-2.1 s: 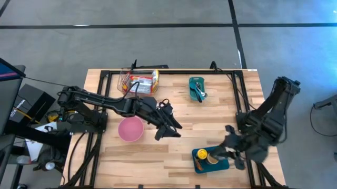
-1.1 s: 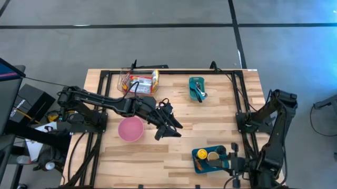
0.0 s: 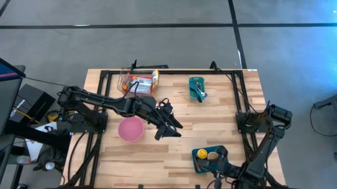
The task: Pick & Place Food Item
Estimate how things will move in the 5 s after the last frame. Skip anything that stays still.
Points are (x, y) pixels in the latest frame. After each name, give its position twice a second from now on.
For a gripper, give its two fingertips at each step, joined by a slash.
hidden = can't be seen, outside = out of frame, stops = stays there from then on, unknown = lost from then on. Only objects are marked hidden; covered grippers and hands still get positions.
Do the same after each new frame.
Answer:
robot's right gripper: (204, 166)/(205, 161) (203, 165)/(204, 160) (203, 165)/(204, 160) (203, 165)/(204, 160) (203, 166)/(205, 158) (203, 167)/(204, 161) (201, 170)/(201, 167) (198, 170)/(198, 169) (216, 174)/(216, 174) (229, 157)/(229, 157) (231, 141)/(231, 141)

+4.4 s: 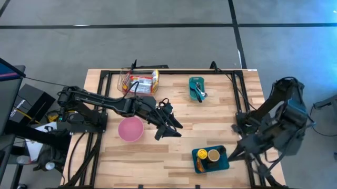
robot's left gripper: (183, 128)/(181, 136) (183, 128)/(181, 136) (182, 122)/(180, 130) (162, 108)/(155, 120) (143, 101)/(134, 114) (114, 91)/(104, 105) (87, 84)/(74, 99) (70, 81)/(57, 96) (60, 81)/(47, 95) (54, 82)/(40, 96) (69, 91)/(57, 104)
robot's right gripper: (228, 161)/(228, 161) (231, 142)/(231, 142) (235, 135)/(235, 135) (238, 135)/(238, 135) (243, 129)/(243, 129) (258, 104)/(258, 104) (262, 98)/(262, 98) (260, 97)/(260, 97) (247, 111)/(247, 111) (235, 118)/(235, 118) (227, 110)/(227, 110)

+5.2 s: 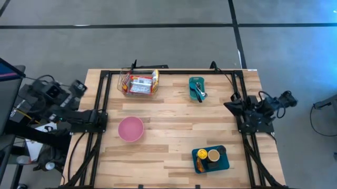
robot's left gripper: (80, 97)/(69, 109) (103, 107)/(94, 118) (114, 113)/(106, 123) (131, 117)/(126, 128) (136, 118)/(132, 127) stops
robot's right gripper: (224, 105)/(224, 105) (220, 97)/(220, 97) (215, 99)/(215, 99) (214, 103)/(214, 103) stops

